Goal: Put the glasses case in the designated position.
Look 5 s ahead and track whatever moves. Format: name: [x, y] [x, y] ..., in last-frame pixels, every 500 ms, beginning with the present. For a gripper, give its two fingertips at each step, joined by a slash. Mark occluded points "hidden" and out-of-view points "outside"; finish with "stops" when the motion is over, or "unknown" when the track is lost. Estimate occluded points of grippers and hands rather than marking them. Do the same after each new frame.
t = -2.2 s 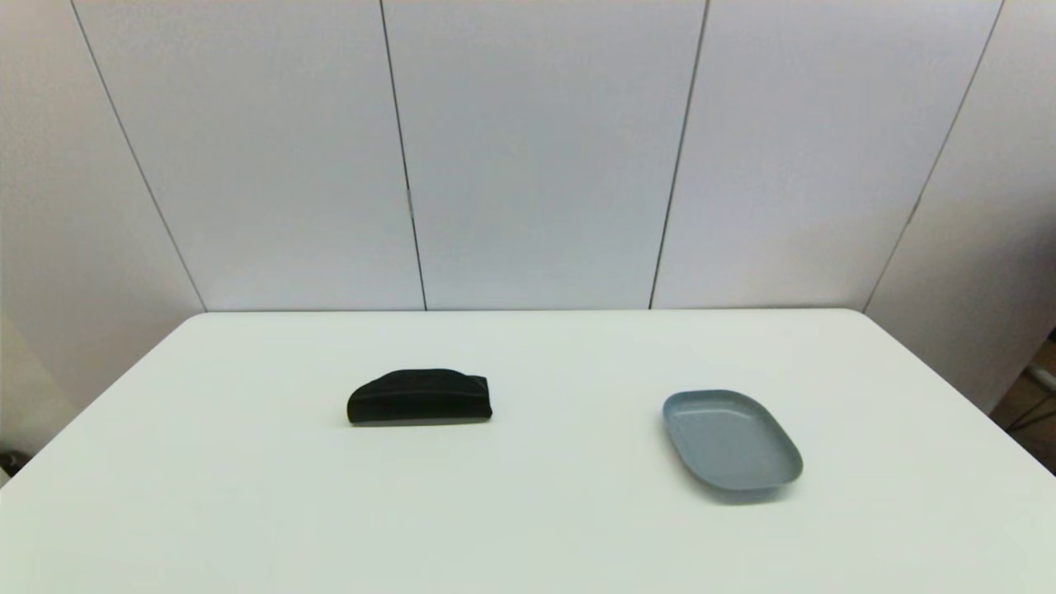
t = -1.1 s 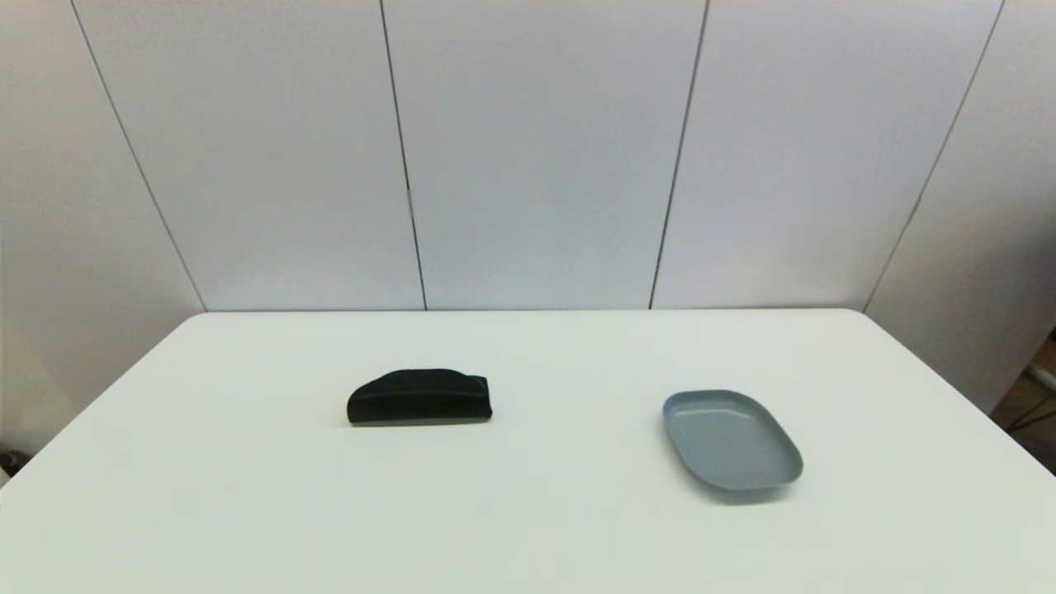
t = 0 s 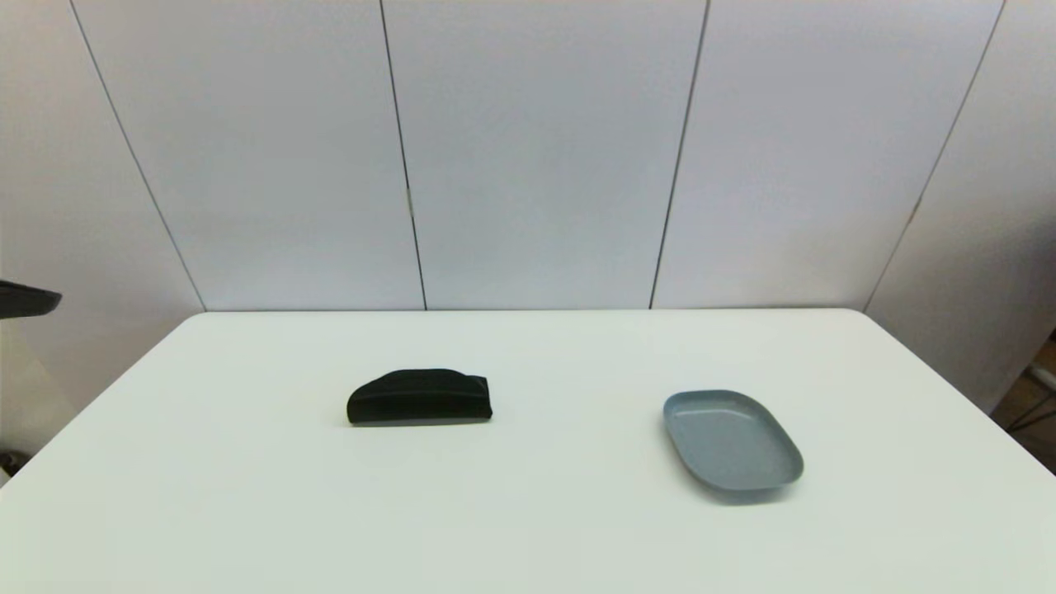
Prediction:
black glasses case: [419, 398] [419, 398] [419, 398] [419, 398] [419, 398] [419, 398] [419, 398] [419, 398] [419, 397] [415, 390] [422, 356]
robot's left gripper: outside/[46, 299] [122, 250]/[133, 329] [255, 286]/[254, 351] [361, 329]/[357, 388] [397, 351]/[395, 406] [400, 364]/[398, 416] [403, 373]/[402, 424] [414, 374]/[414, 425] [413, 384]/[413, 417] [407, 385]/[408, 406] [401, 350]/[406, 363]

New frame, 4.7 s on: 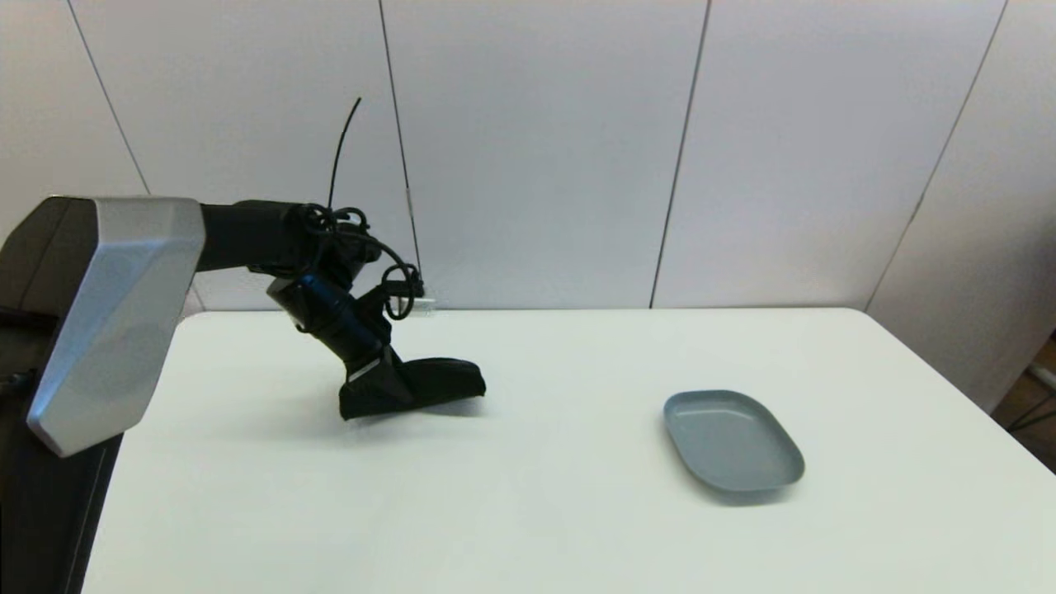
black glasses case: [412, 386] [426, 341] [471, 340] [510, 337] [537, 324] [559, 335] [581, 348] [595, 328] [598, 312] [604, 320] [612, 336]
robot's left gripper: [404, 378]/[406, 394] [411, 337]/[418, 349] [471, 326]/[483, 337] [493, 331]/[502, 343] [524, 317]/[532, 330] [541, 326]/[548, 339] [565, 344]/[572, 357] [578, 322]/[588, 332] [572, 305]/[584, 313] [581, 312]/[592, 322] [591, 328]/[601, 339]

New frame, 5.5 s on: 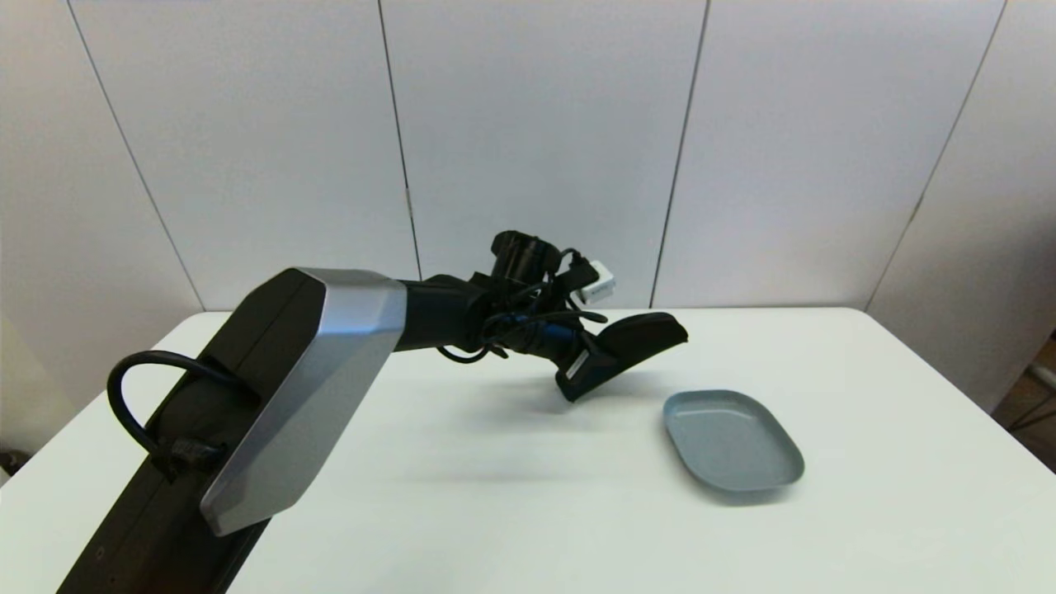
black glasses case: [620, 353] [643, 333] [654, 329] [654, 334] [650, 340] [653, 343] [657, 346] [662, 355] stops
robot's left gripper: [599, 343]/[607, 354] [614, 332]/[623, 343] [630, 315]/[641, 326] [629, 326]/[639, 336] [628, 330]/[637, 340] [628, 333]/[638, 344] [631, 336]/[643, 348] [618, 323]/[647, 355] [557, 285]/[596, 312] [396, 260]/[444, 275] [182, 339]/[258, 356]

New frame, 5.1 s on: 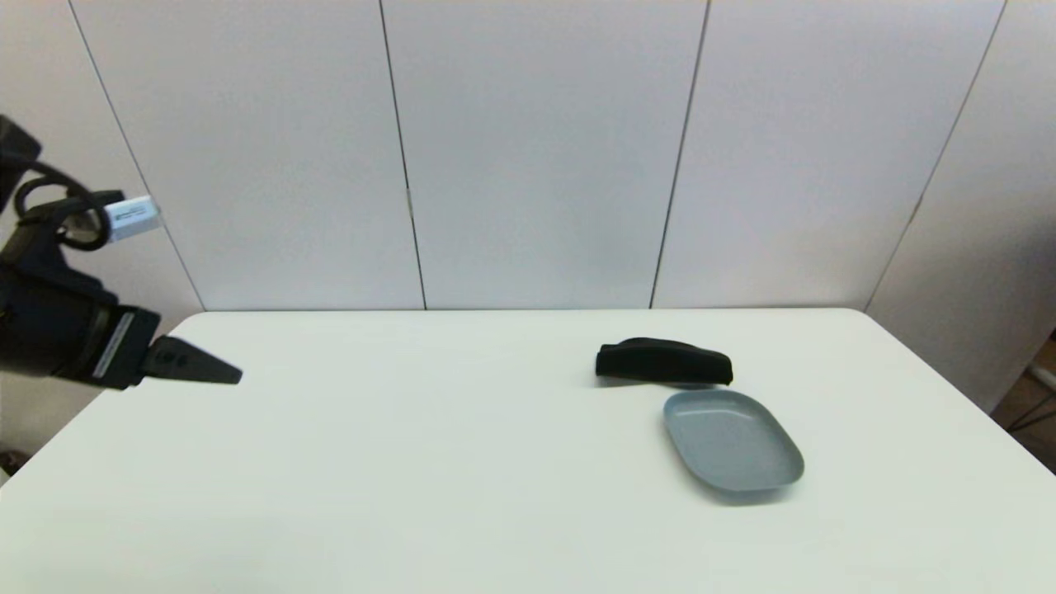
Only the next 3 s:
robot's left gripper: [155, 358]/[235, 376] outside/[115, 449] outside/[4, 520] outside outside outside outside

